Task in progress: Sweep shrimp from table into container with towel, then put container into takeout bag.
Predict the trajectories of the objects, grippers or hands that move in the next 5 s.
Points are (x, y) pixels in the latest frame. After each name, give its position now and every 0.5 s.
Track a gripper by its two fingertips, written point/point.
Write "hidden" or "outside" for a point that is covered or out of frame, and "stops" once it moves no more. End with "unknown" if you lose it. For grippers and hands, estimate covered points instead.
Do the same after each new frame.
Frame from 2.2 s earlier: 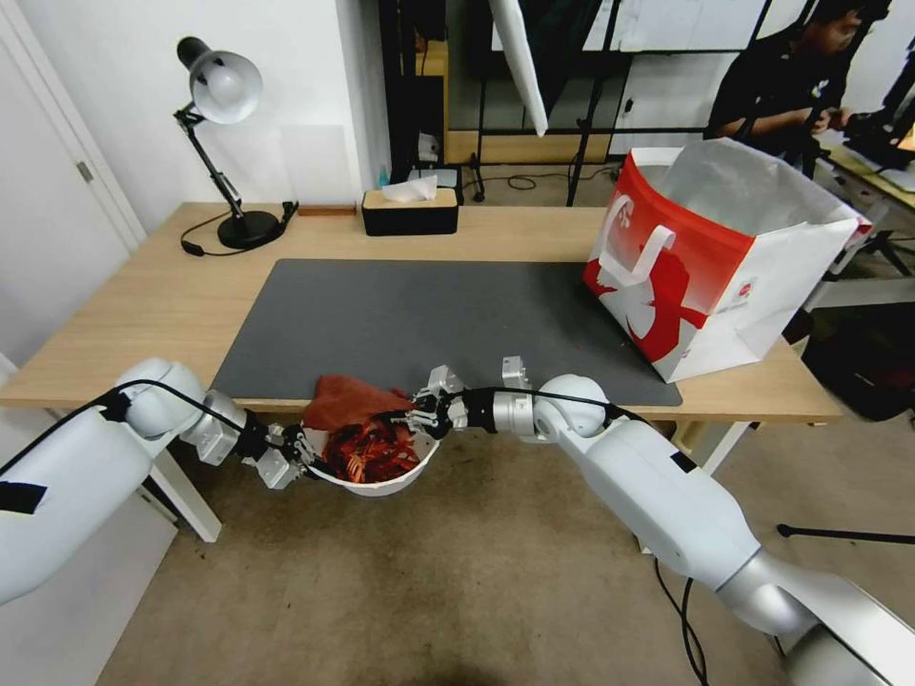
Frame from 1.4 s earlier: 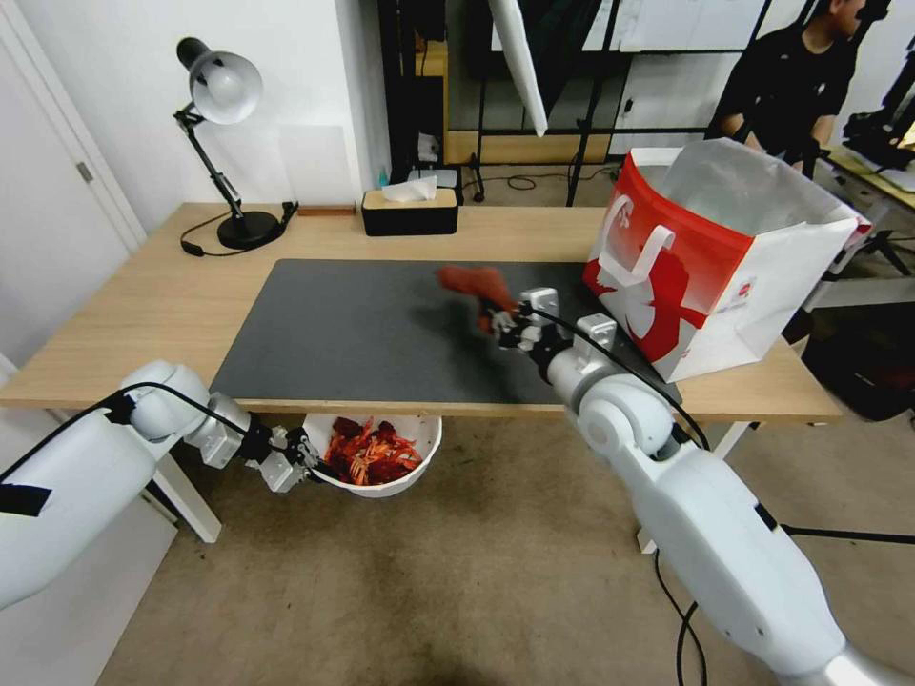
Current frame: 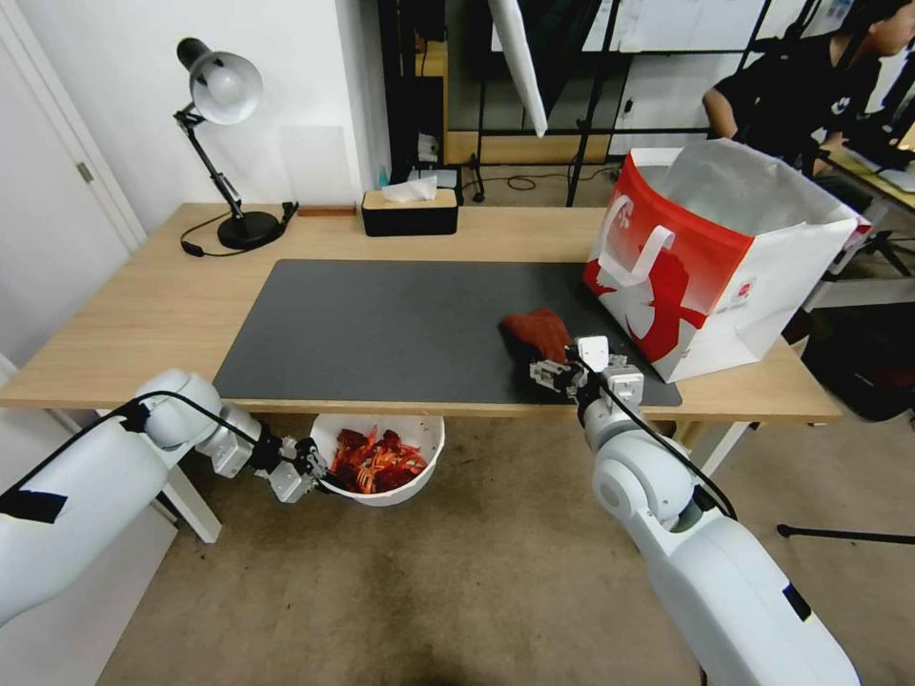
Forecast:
white round container with shrimp: (377, 453) (381, 462) (385, 470) (389, 479) (399, 495) (409, 512) (419, 529) (423, 415) (427, 302) (474, 225) (553, 167)
robot's left gripper: (343, 488)/(342, 488) (346, 495)/(345, 495) (346, 504)/(346, 504) (352, 526)/(352, 527) (345, 541)/(345, 541) (350, 570)/(349, 570) (366, 574)/(365, 575) (398, 497)/(398, 497) (405, 373)/(405, 373) (457, 293)/(457, 293) (528, 245)/(528, 245)
robot's right gripper: (595, 343)/(536, 347) (594, 332)/(530, 334) (598, 358)/(530, 364) (632, 417)/(560, 419) (647, 425)/(575, 425) (653, 419)/(581, 419) (679, 439)/(603, 435) (683, 443)/(606, 440) (657, 439)/(582, 440) (646, 438)/(573, 439) (643, 443)/(570, 444)

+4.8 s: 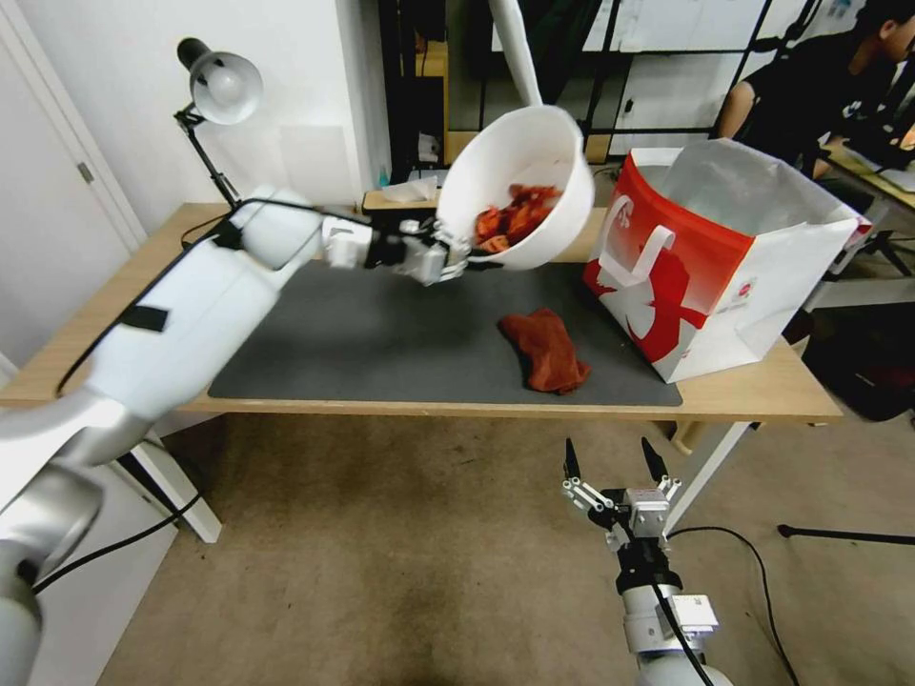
white round container with shrimp: (516, 189) (609, 136) (669, 84) (758, 82) (722, 140) (701, 218) (692, 251) stops
robot's left gripper: (493, 266)/(493, 266) (587, 215)/(587, 216) (644, 175)/(644, 176) (710, 167)/(710, 168) (701, 214)/(701, 214) (728, 199)/(714, 231) (747, 152)/(727, 232) (637, 109)/(694, 154) (557, 168)/(622, 191) (473, 227)/(534, 247) (355, 303)/(418, 319)
robot's right gripper: (643, 440)/(570, 441) (649, 446)/(575, 446) (642, 447)/(570, 447) (642, 455)/(569, 454) (642, 450)/(569, 449) (643, 449)/(570, 448) (640, 449)/(568, 448) (635, 449)/(563, 449) (633, 448)/(560, 449) stops

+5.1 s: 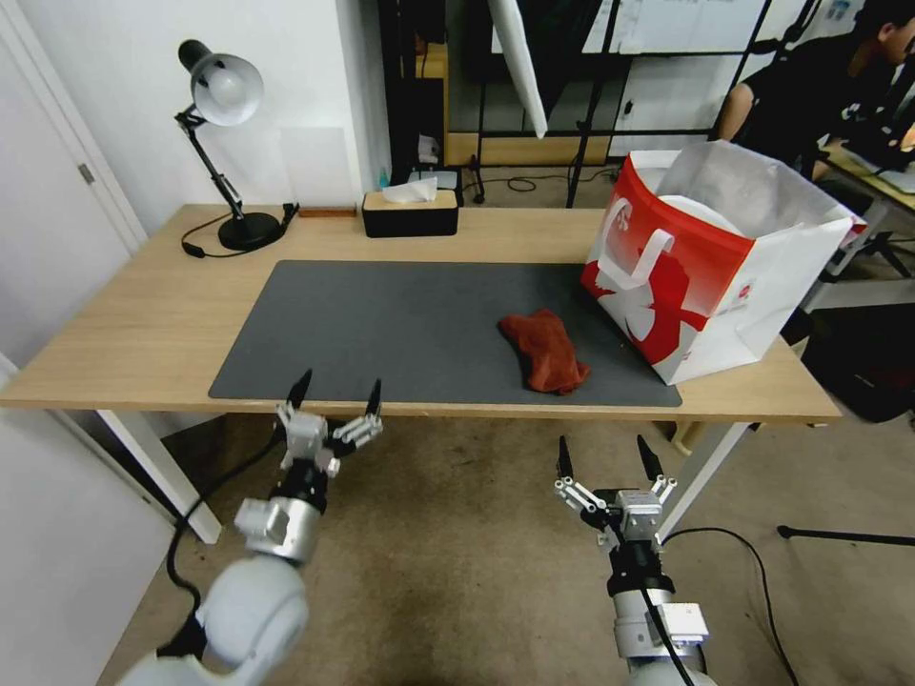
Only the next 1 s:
robot's left gripper: (327, 341)/(391, 353) (305, 405)/(373, 409) (302, 432)/(369, 434)
robot's right gripper: (630, 446)/(557, 447) (644, 430)/(569, 431) (633, 429)/(561, 430)

